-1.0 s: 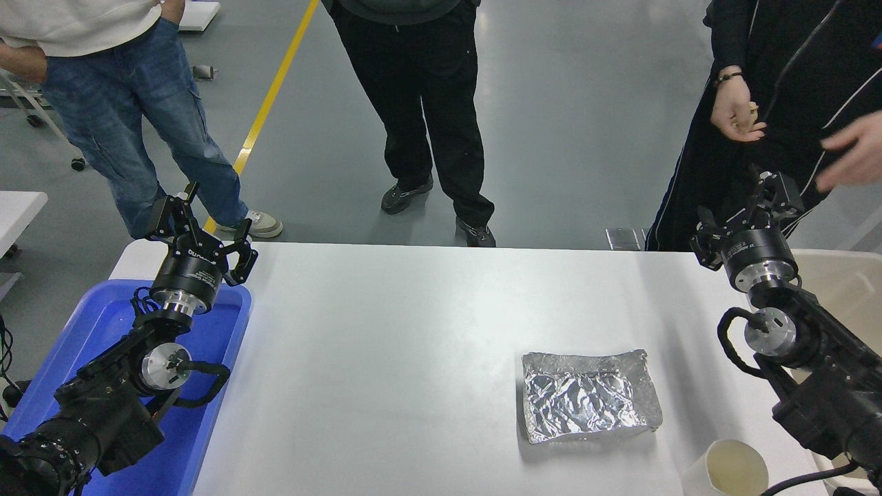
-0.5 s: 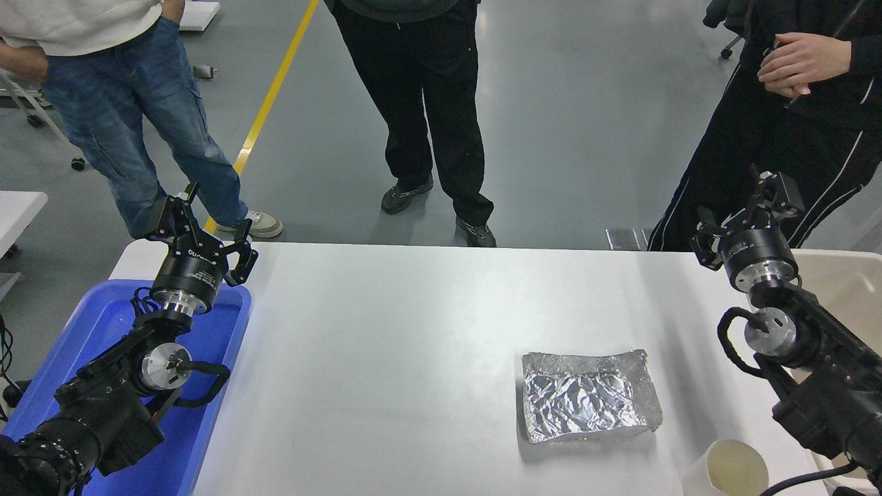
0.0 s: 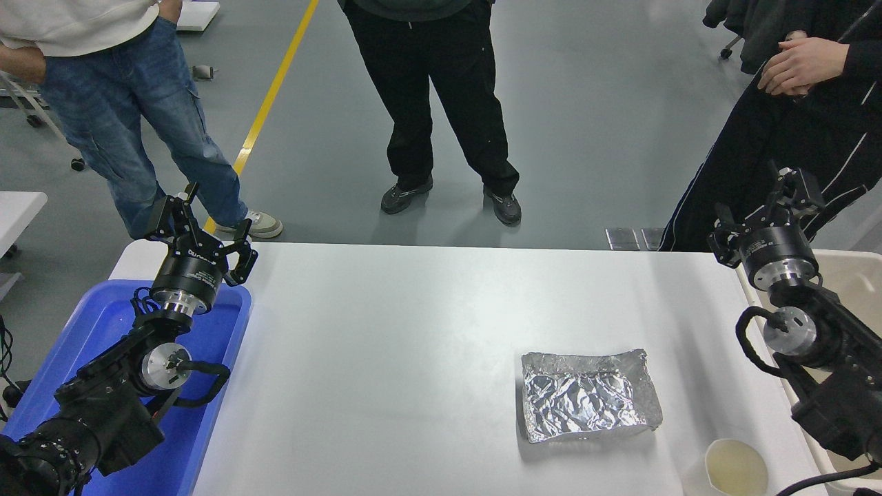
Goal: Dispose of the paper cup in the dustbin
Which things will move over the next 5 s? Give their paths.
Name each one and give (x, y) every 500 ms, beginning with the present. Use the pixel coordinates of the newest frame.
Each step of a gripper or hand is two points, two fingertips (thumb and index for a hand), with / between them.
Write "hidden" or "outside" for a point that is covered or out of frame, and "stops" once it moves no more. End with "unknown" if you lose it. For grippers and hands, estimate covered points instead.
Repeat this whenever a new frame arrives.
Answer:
white paper cup: (728, 471) (728, 471) (728, 471) (728, 471) (728, 471) (728, 471) (728, 471) (728, 471) (728, 471) (729, 470) (734, 453)
right gripper: (719, 207)/(773, 164) (730, 207)/(784, 164) (733, 207)/(787, 162) (745, 198)/(788, 150) (735, 183)/(726, 132) (694, 244)/(694, 236) (739, 385)/(734, 376) (741, 441)/(736, 430) (733, 462)/(728, 451) (734, 472)/(730, 461) (748, 457)/(743, 448)
human hand on the left: (801, 85)/(805, 94) (829, 79)/(839, 91) (842, 81)/(850, 93) (834, 88)/(839, 102) (830, 91)/(825, 106) (836, 87)/(824, 105) (831, 90)/(820, 105) (831, 91)/(820, 106) (822, 88)/(813, 102) (798, 73)/(790, 90) (781, 57)/(764, 76)
human hand on the right: (780, 44)/(763, 66) (776, 48)/(772, 66) (794, 50)/(787, 66) (785, 55)/(780, 73) (781, 56)/(776, 76) (780, 58)/(775, 76) (777, 57)/(772, 74) (777, 58)/(772, 76) (795, 70)/(786, 89) (829, 97)/(817, 116) (833, 93)/(822, 119)

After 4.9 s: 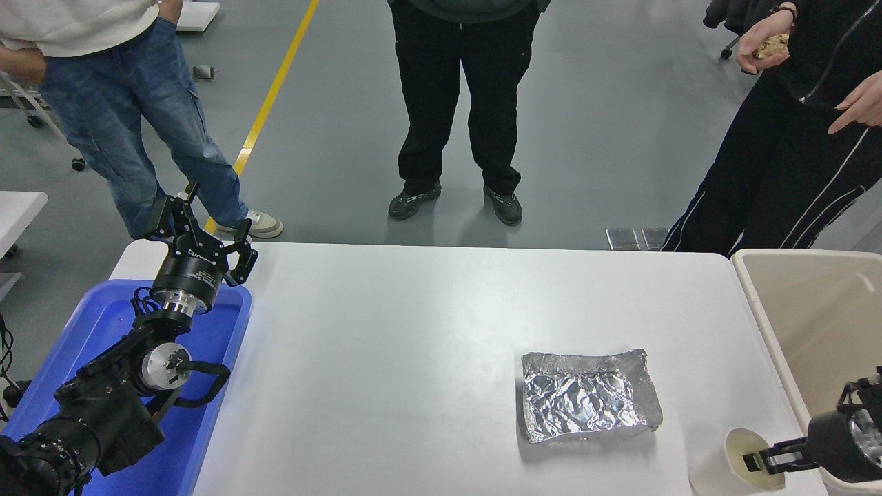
white paper cup: (736, 464) (728, 407) (743, 307) (779, 227) (843, 199) hidden (870, 318) (861, 330) hidden hidden hidden
right gripper: (750, 468)/(744, 459) (741, 412)/(738, 404) (766, 313)/(765, 306) (812, 234)/(811, 228) outside outside (878, 322)/(875, 317) (862, 333)/(864, 326) (850, 336)/(857, 328) outside outside
human hand on the left: (770, 52)/(752, 72) (822, 76)/(808, 93) (838, 94)/(826, 110) (834, 102)/(823, 117) (836, 105)/(826, 118) stops
human hand on the right: (838, 106)/(830, 131) (813, 41)/(790, 73) (796, 26)/(781, 56) (789, 35)/(781, 62) (788, 38)/(780, 64) stops

